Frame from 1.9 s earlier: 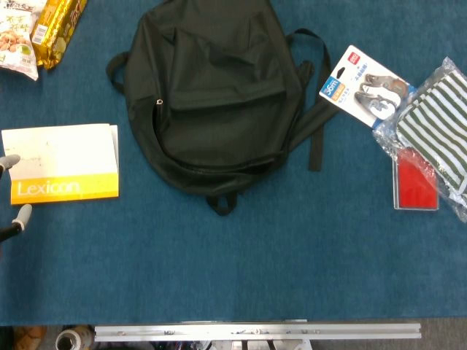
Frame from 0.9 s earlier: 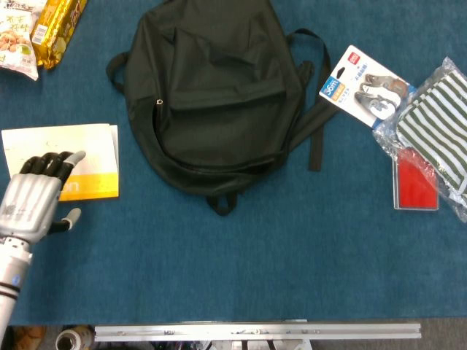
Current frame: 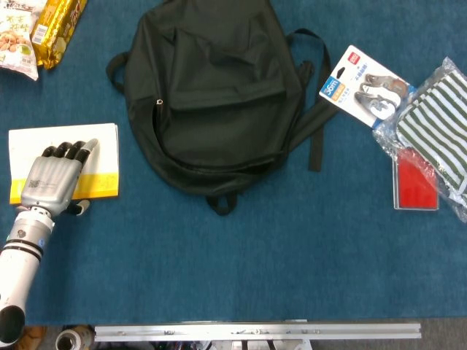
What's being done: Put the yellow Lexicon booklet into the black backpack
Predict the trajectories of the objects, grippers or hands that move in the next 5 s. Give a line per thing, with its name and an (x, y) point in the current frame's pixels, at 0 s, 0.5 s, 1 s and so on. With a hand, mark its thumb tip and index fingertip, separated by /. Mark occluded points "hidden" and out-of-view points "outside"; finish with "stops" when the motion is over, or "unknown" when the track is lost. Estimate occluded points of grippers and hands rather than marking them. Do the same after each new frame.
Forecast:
yellow and white Lexicon booklet: (63, 163) (64, 163) (61, 149) (46, 139) (33, 131) (22, 137) (41, 146) (75, 149) (86, 147) stops
left robot hand: (86, 203)/(95, 141) (88, 200)/(95, 141) (88, 178)/(86, 143) (73, 160)/(74, 140) (57, 150)/(58, 140) (46, 143)/(45, 134) (54, 150)/(53, 138) (72, 163)/(72, 151) (78, 168)/(78, 155) (75, 168)/(75, 156) (73, 167)/(73, 155)
right robot hand: outside outside outside outside outside outside (422, 207)/(411, 147) (368, 195)/(351, 143) (304, 184)/(284, 146) (267, 172)/(250, 141) (252, 169)/(236, 140)

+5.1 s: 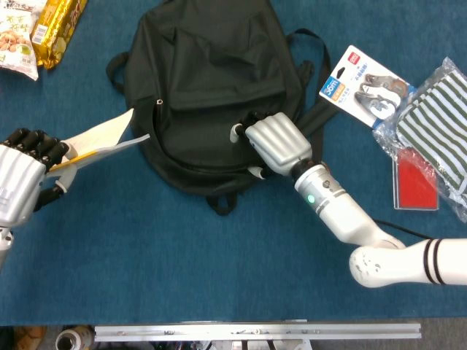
yellow and white Lexicon booklet: (82, 146) (77, 143) (101, 140) (148, 135) (183, 136) (203, 131) (205, 128) (206, 128) (206, 129) (205, 126) (201, 122)
left robot hand: (72, 166)/(72, 155) (66, 162)/(67, 151) (85, 165)/(85, 152) (124, 160)/(124, 149) (158, 162)/(160, 150) (182, 156)/(186, 146) (189, 151)/(192, 139) (196, 152)/(200, 140) (203, 155)/(208, 142) (216, 154)/(224, 141) (214, 148)/(223, 134)
right robot hand: (250, 168)/(233, 139) (242, 130)/(238, 120) (233, 96)/(231, 82) (208, 92)/(204, 75) (202, 76)/(199, 60) (206, 65)/(204, 49) (207, 63)/(204, 47) (205, 62)/(203, 47) stops

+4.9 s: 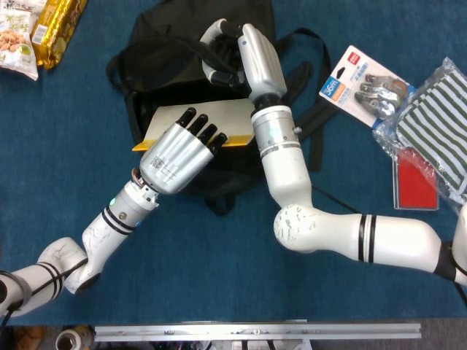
yellow and white Lexicon booklet: (202, 125) (196, 112) (205, 102) (203, 104) (208, 105) (205, 108) (205, 116) stops
left robot hand: (215, 151)/(224, 138) (210, 135)/(217, 121) (222, 131)/(229, 117) (222, 133)/(229, 122) (228, 135)/(234, 124) (220, 133)/(225, 121) (213, 146)/(218, 114) (173, 159)/(185, 111) (131, 174)/(142, 114) (116, 174)/(122, 110) (103, 166)/(105, 103)
right robot hand: (204, 61)/(201, 45) (204, 60)/(202, 44) (202, 60)/(201, 45) (202, 60)/(200, 46) (201, 60)/(199, 47) (202, 60)/(201, 46) (206, 60)/(204, 45) (208, 63)/(207, 49) (197, 94)/(198, 46) (206, 105)/(213, 24) (277, 92)/(280, 23)

